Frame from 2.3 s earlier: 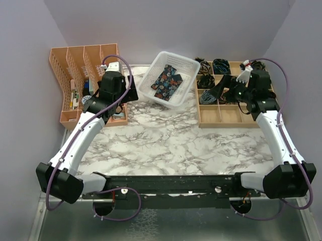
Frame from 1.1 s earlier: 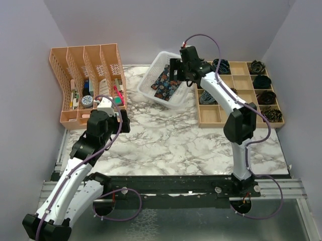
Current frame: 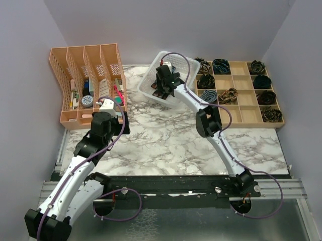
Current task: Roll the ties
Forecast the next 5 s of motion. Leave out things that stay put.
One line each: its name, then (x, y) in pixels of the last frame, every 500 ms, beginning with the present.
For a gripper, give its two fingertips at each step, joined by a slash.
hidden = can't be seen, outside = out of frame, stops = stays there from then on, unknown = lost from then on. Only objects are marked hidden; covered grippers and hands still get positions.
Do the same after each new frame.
dark floral tie: (166, 83) (164, 80) (163, 71) (165, 70) (171, 106) (173, 140) (175, 151) (180, 140) (183, 142) (186, 144) (186, 144)
robot's left gripper: (109, 122)/(128, 122) (110, 122)/(128, 122) (110, 122)/(128, 122) (109, 122)/(127, 121) (97, 122)/(117, 118) (100, 123)/(119, 119) (103, 123)/(122, 120) (128, 122)/(144, 120) (137, 113)/(152, 110) (137, 110)/(152, 107) (139, 110)/(153, 108)
robot's right gripper: (161, 88)/(168, 87) (164, 76)/(165, 75) (162, 63)/(163, 63) (161, 61)/(163, 60) (169, 119)/(169, 118) (168, 141)/(169, 140) (179, 152)/(180, 152) (191, 145)/(192, 144) (191, 146)/(192, 145) (182, 141)/(196, 135) (194, 142)/(208, 141)

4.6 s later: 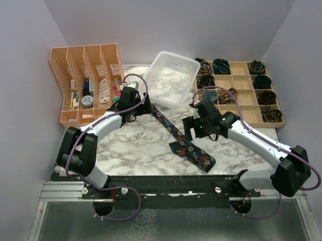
dark floral tie: (186, 144) (186, 144) (186, 144) (186, 144) (186, 144) (186, 144) (185, 143) (180, 146) (174, 152) (172, 160) (173, 160)
robot's left gripper: (137, 110)/(152, 108) (140, 110)/(153, 107) (142, 98)/(155, 101) (142, 102)/(153, 109) (146, 101)/(154, 107) (150, 108)/(151, 109) (147, 108)/(147, 108) (137, 121)/(137, 121) (127, 135)/(127, 135) (119, 144)/(119, 144) (124, 144)/(124, 144)
robot's right gripper: (186, 138)/(201, 133) (193, 143)/(207, 141) (191, 142)/(204, 141) (191, 144)/(204, 142) (191, 144)/(204, 143) (191, 144)/(204, 143) (191, 142)/(204, 141) (186, 136)/(199, 136) (181, 146)/(191, 144) (179, 152)/(189, 148) (185, 148)/(185, 148)

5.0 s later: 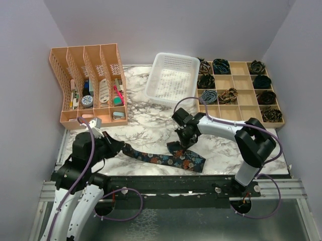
dark floral tie: (173, 160) (186, 139) (186, 146) (187, 154) (187, 154) (187, 154) (189, 150) (188, 150) (188, 149) (189, 147) (190, 145)
robot's left gripper: (124, 143)/(124, 143) (139, 113)/(139, 113) (127, 132)/(132, 133) (115, 140)/(125, 133) (120, 149)/(132, 139) (120, 157)/(131, 145) (117, 157)/(127, 144) (116, 158)/(126, 146) (117, 160)/(126, 148) (118, 162)/(127, 150) (121, 162)/(127, 153)
robot's right gripper: (185, 148)/(185, 148) (215, 125)/(216, 125) (221, 135)/(236, 144) (186, 130)/(199, 130) (162, 156)/(166, 139) (161, 155)/(161, 150) (165, 146)/(166, 137) (164, 148)/(167, 130) (165, 143)/(168, 126) (165, 142)/(167, 128) (167, 139)/(167, 137)

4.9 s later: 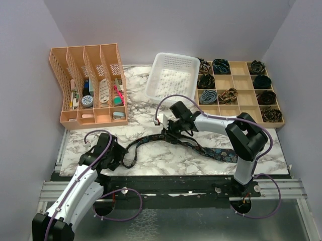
dark floral tie: (189, 145) (195, 143) (197, 143) (183, 149) (181, 149) (181, 149) (181, 145) stops
robot's left gripper: (120, 162)/(127, 152) (126, 154)/(126, 153) (118, 122)/(118, 122) (100, 131)/(104, 128) (104, 137)/(116, 128) (110, 138)/(123, 129) (110, 138)/(122, 128) (112, 141)/(123, 130) (109, 134)/(123, 123) (98, 137)/(110, 123) (98, 146)/(108, 131)
robot's right gripper: (166, 141)/(167, 136) (171, 136)/(171, 135) (169, 124)/(169, 123) (155, 147)/(163, 135) (191, 127)/(208, 130) (208, 146)/(222, 159) (210, 136)/(219, 151) (219, 132)/(228, 146) (181, 124)/(192, 122) (144, 149)/(146, 133) (134, 155)/(132, 140)

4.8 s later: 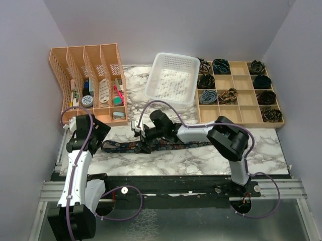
dark floral tie: (181, 144) (182, 143) (184, 142) (190, 140) stops
robot's left gripper: (98, 144)/(108, 129) (99, 148)/(108, 133) (102, 147)/(111, 132) (108, 140)/(117, 127) (98, 142)/(108, 128) (97, 142)/(106, 129) (103, 145)/(111, 134) (109, 146)/(113, 139) (113, 142)/(114, 140) (112, 140)/(112, 140) (112, 138)/(112, 138)
robot's right gripper: (135, 153)/(134, 138) (135, 156)/(133, 142) (140, 146)/(141, 140) (145, 144)/(149, 134) (126, 125)/(131, 122) (127, 130)/(129, 129) (122, 135)/(124, 134) (122, 138)/(123, 137) (122, 139)/(124, 137) (162, 120)/(172, 117) (224, 131)/(235, 138)

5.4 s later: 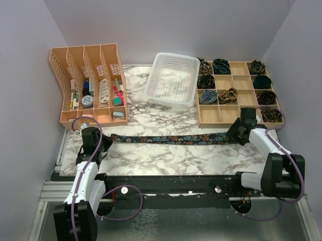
robot's right gripper: (228, 135)/(236, 141) (232, 136)/(232, 137) (237, 135)/(237, 135) (240, 137)/(240, 137) (242, 139)/(243, 139) (242, 137)/(242, 137) (241, 135)/(244, 137) (220, 113)/(232, 118) (176, 144)/(179, 131) (169, 142)/(170, 132) (167, 142)/(167, 137)

